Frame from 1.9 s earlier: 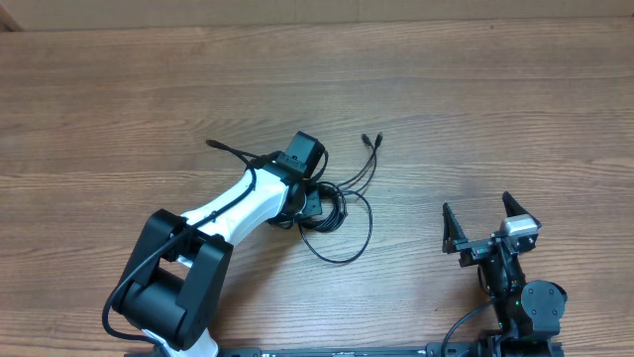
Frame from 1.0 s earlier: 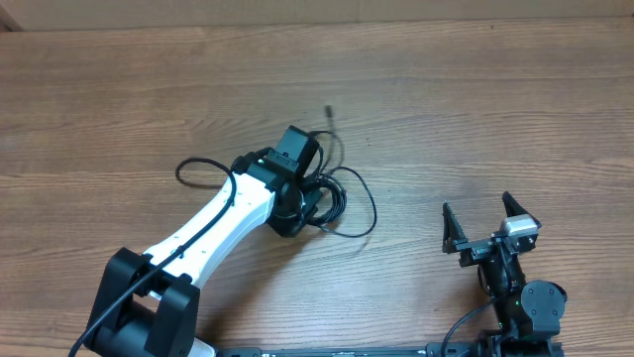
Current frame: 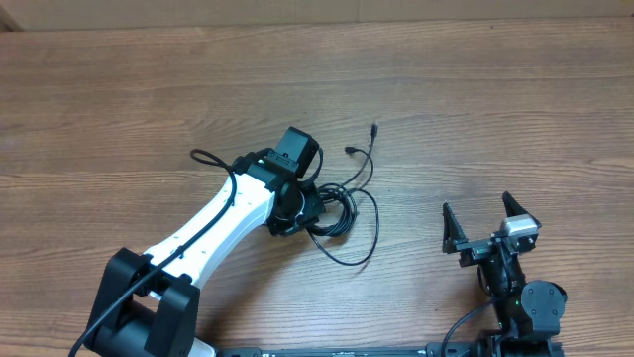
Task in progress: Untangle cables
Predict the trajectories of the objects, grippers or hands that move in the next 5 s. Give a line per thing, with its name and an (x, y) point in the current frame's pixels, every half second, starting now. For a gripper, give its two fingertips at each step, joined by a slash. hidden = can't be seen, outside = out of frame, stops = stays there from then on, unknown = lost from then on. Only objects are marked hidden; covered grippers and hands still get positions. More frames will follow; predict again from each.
robot's left gripper: (307, 224)/(312, 222) (306, 223)/(315, 219) (299, 226)/(323, 215) (294, 228)/(327, 214) (290, 227)/(327, 213) (317, 230)/(326, 227) (323, 246)/(323, 246) (316, 237)/(344, 230) (330, 215)/(351, 214) (331, 218)/(346, 219) (276, 199)/(308, 197)
robot's right gripper: (448, 205)/(501, 194) (422, 222)/(463, 201) (417, 230)/(430, 222) (430, 210)/(447, 228) (415, 210)/(433, 236) (406, 221)/(426, 253) (405, 232)/(425, 268) (408, 232)/(429, 267) (410, 231)/(432, 267) stops

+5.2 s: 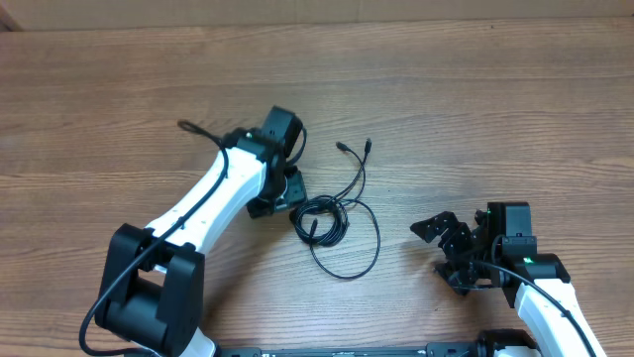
tangled black cables: (337, 217) (340, 218) (328, 185) (325, 168) (330, 152) (356, 134) (352, 140) (351, 142) (338, 144) (316, 159) (315, 178)
robot's left gripper: (270, 210)/(298, 203) (300, 229)/(300, 229) (289, 182)/(289, 182) (278, 164)/(278, 164) (288, 156)/(289, 156) (317, 143)/(317, 142) (311, 144)/(311, 144) (317, 143)/(318, 143) (305, 142)/(306, 142) (265, 154)/(265, 154) (279, 164)/(279, 164)
robot's right gripper: (413, 231)/(436, 267) (414, 231)/(437, 267) (392, 221)/(410, 241) (386, 222)/(397, 234) (357, 221)/(377, 233) (351, 207)/(379, 225) (353, 193)/(373, 214) (360, 179)/(378, 206) (376, 203)/(407, 224) (373, 213)/(410, 201) (353, 203)/(387, 172)

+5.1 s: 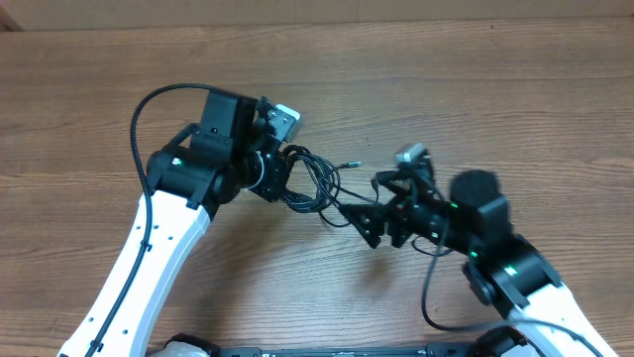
tangled black cables: (317, 183) (323, 185) (323, 189) (334, 192) (345, 194) (350, 196) (348, 193) (328, 174) (328, 171) (351, 183) (352, 188)
robot's left gripper: (286, 167)/(286, 167) (296, 166)/(296, 166) (294, 161)/(294, 161) (299, 155)/(299, 155) (326, 172)/(326, 172) (342, 183)/(342, 183) (352, 194)/(352, 194) (315, 158)/(315, 158) (319, 160)/(319, 160) (342, 191)/(342, 192) (319, 187)/(319, 187)
robot's right gripper: (343, 207)/(375, 177) (337, 221)/(342, 217) (327, 228)/(327, 228) (315, 217)/(315, 217) (324, 187)/(324, 187) (333, 178)/(333, 178) (332, 174)/(345, 178) (348, 176)/(381, 188) (350, 178)/(383, 189) (346, 166)/(388, 167) (367, 173)/(368, 173)

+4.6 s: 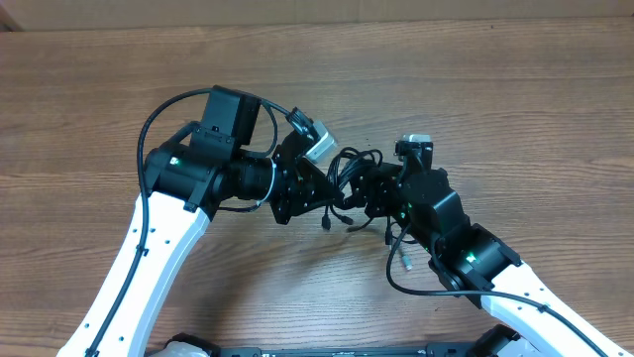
tangled black cables: (356, 185) (351, 188) (387, 180) (379, 179) (357, 180) (330, 179) stops
robot's left gripper: (341, 197)/(341, 197) (312, 186)/(312, 186) (234, 197)/(234, 197) (218, 186)/(220, 185) (280, 170)/(306, 180) (273, 171)/(320, 190) (278, 180)/(318, 188) (302, 175)/(320, 176) (295, 170)/(321, 172) (280, 166)/(305, 167) (272, 157)/(296, 158)
robot's right gripper: (353, 166)/(379, 166) (368, 179)/(369, 179) (402, 174)/(404, 174) (395, 169)/(397, 169) (363, 165)/(365, 165) (338, 169)/(339, 168) stops

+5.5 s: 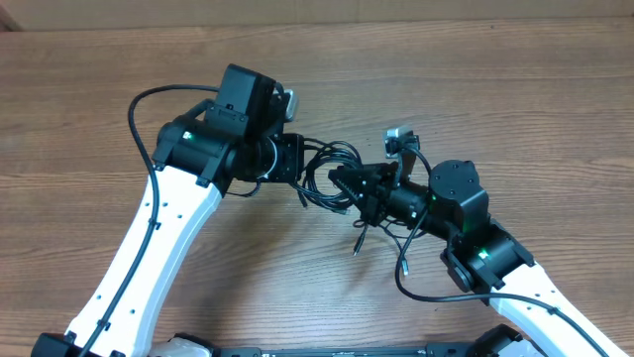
tangled black cables: (335, 181) (244, 153) (204, 138) (240, 143) (274, 149) (302, 156) (313, 147) (306, 133) (293, 133) (257, 131) (269, 147)
robot's left gripper: (298, 162)/(299, 162) (214, 139)/(214, 139) (236, 119)/(236, 119) (256, 126)/(256, 126) (266, 125)/(266, 125) (301, 143)/(302, 143) (255, 138)/(256, 138) (257, 145)/(257, 145) (166, 114)/(166, 114) (195, 71)/(195, 71) (261, 92)/(267, 93)
robot's right gripper: (336, 171)/(337, 171) (349, 178)/(359, 176) (344, 161)/(368, 156) (324, 176)/(329, 172) (285, 178)/(292, 179) (302, 140)/(307, 148) (309, 141)/(309, 141) (348, 110)/(348, 110) (356, 154)/(356, 155) (372, 168)/(386, 175) (371, 167)/(404, 183)

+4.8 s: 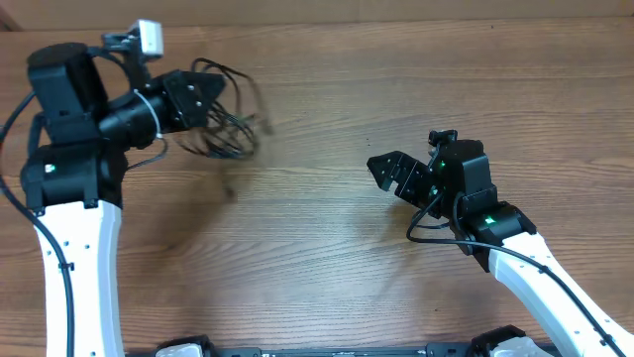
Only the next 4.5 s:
tangled black cables: (224, 121) (337, 185) (335, 182) (335, 182) (335, 182) (335, 182) (335, 182) (335, 182) (324, 178) (305, 170)
robot's left gripper: (228, 80)/(228, 80) (226, 137)/(273, 132) (244, 155)/(292, 151) (260, 169)/(305, 162) (260, 174)/(304, 164) (264, 155)/(308, 146) (281, 144)/(320, 141) (273, 162)/(308, 162) (280, 183)/(280, 183) (263, 158)/(263, 158)
robot's right gripper: (371, 164)/(402, 179) (373, 177)/(407, 194) (375, 185)/(409, 203) stops

